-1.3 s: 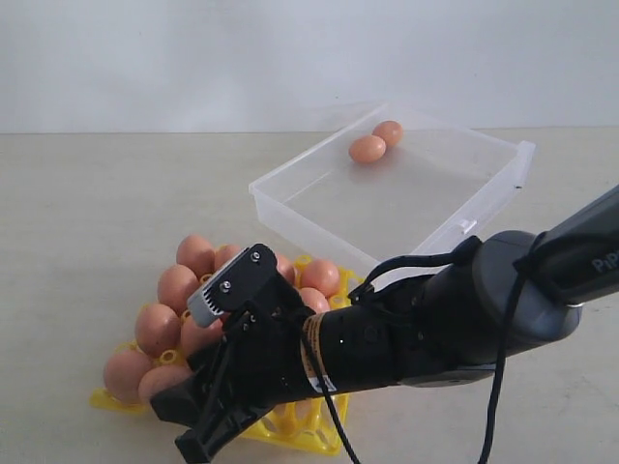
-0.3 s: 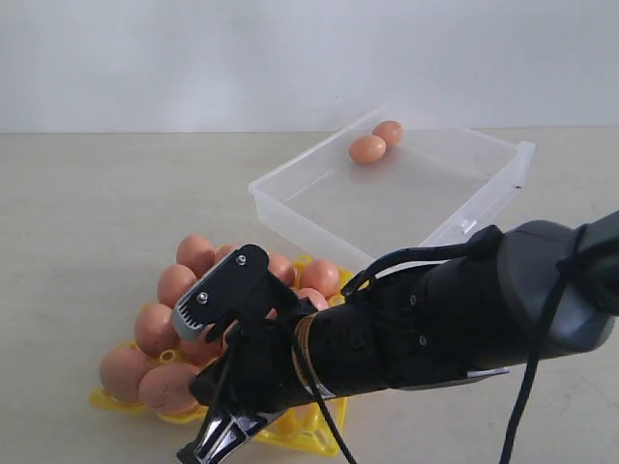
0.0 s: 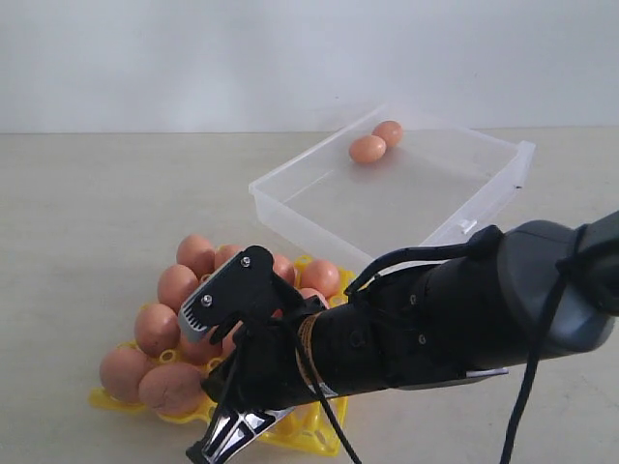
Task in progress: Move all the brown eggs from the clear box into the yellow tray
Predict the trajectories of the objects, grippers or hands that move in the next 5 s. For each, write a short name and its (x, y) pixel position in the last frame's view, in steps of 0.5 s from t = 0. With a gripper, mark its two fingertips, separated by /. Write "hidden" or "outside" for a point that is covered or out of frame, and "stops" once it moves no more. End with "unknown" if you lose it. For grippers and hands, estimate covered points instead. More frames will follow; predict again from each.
brown egg: (368, 149) (368, 149) (368, 149) (368, 149) (368, 149) (368, 149) (372, 149) (378, 151) (412, 144) (407, 144) (419, 142)
robot's right gripper: (210, 389)/(210, 389) (209, 402)/(209, 402) (222, 249)/(222, 249) (433, 177)/(433, 177) (383, 147)/(383, 147) (380, 132)/(380, 132) (350, 115)/(350, 115) (354, 140)/(354, 140) (375, 143)/(375, 143) (371, 121)/(407, 118) (402, 140)/(434, 154)

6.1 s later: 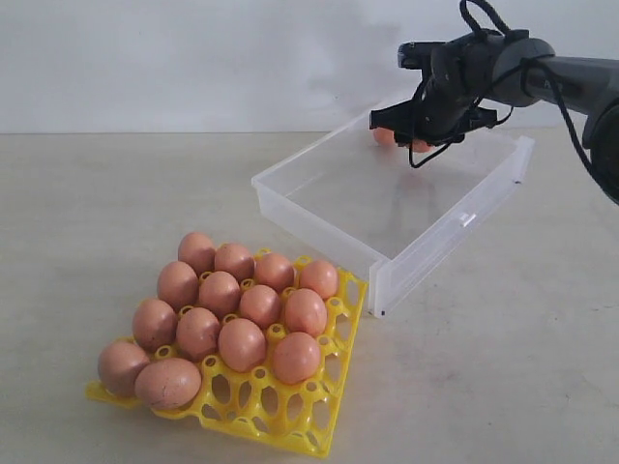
brown egg: (420, 138) (402, 120) (385, 106) (343, 157) (273, 266) (222, 332) (208, 357) (210, 381) (215, 392) stops
robot's right gripper: (405, 141)/(436, 140) (417, 149)/(448, 143) (350, 114)/(382, 107) (363, 176)/(396, 180) (271, 289)/(291, 276) (189, 389)/(221, 353) (195, 385)/(228, 354) (191, 383)/(224, 353) (165, 358)/(200, 326) (232, 328)/(232, 328) (242, 372)/(242, 372)

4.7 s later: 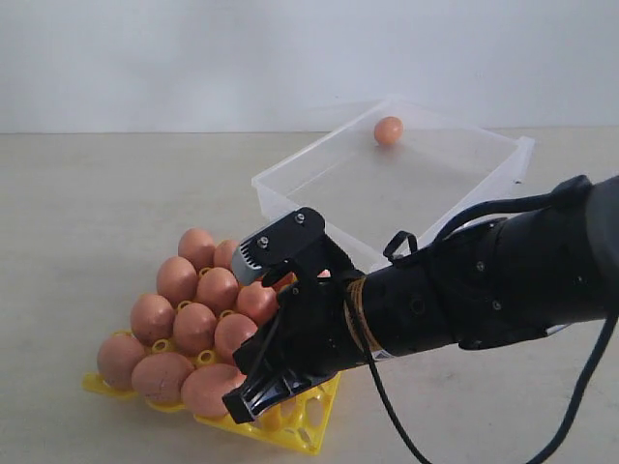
robot's right gripper: (239, 358)/(239, 358) (242, 385)/(242, 385) (247, 358)/(247, 358) (426, 147)/(426, 147) (395, 127)/(395, 127) (366, 91)/(366, 91) (366, 102)/(366, 102) (398, 126)/(398, 126) (369, 110)/(403, 131) (395, 133)/(399, 140) (415, 114)/(415, 113)

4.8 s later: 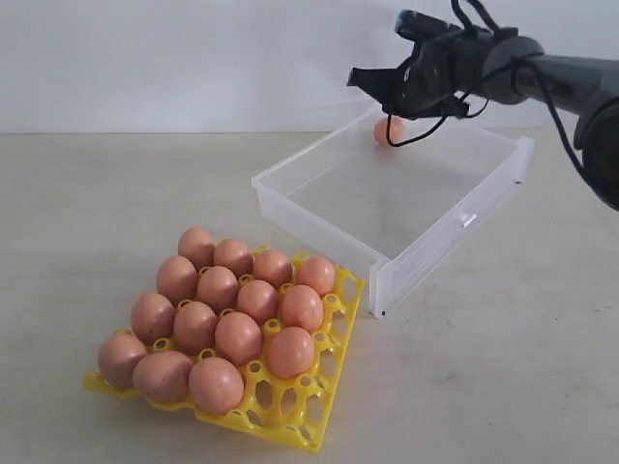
brown egg: (389, 130) (389, 130) (389, 130) (400, 136) (457, 162) (513, 188) (547, 202) (545, 199) (541, 201) (534, 190) (501, 130)
clear plastic box: (393, 198) (393, 198) (393, 198) (399, 201) (429, 218) (459, 234) (477, 244) stops
robot's right gripper: (392, 108)/(393, 108) (467, 160)/(467, 160) (489, 149)/(489, 149) (480, 168)/(480, 168) (536, 199)/(536, 199) (533, 260)/(533, 260) (494, 207)/(539, 200) (493, 192)/(537, 185) (510, 206)/(553, 192) (511, 211)/(541, 203) (548, 174)/(587, 184)

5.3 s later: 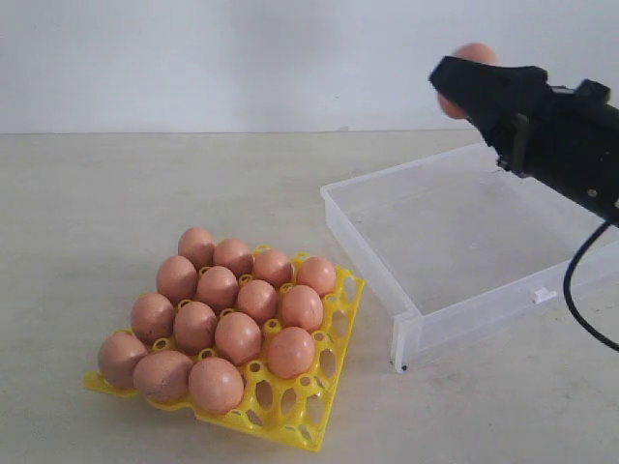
brown egg: (468, 81) (376, 178) (336, 299) (290, 369) (256, 380) (253, 367) (262, 380) (271, 400) stops
robot's right gripper: (440, 71)/(456, 90) (351, 181)/(364, 180) (307, 339)/(320, 308) (276, 343)/(296, 310) (220, 434)/(243, 394) (233, 394)/(259, 360) (228, 400)/(263, 352) (300, 191)/(302, 191) outside outside outside

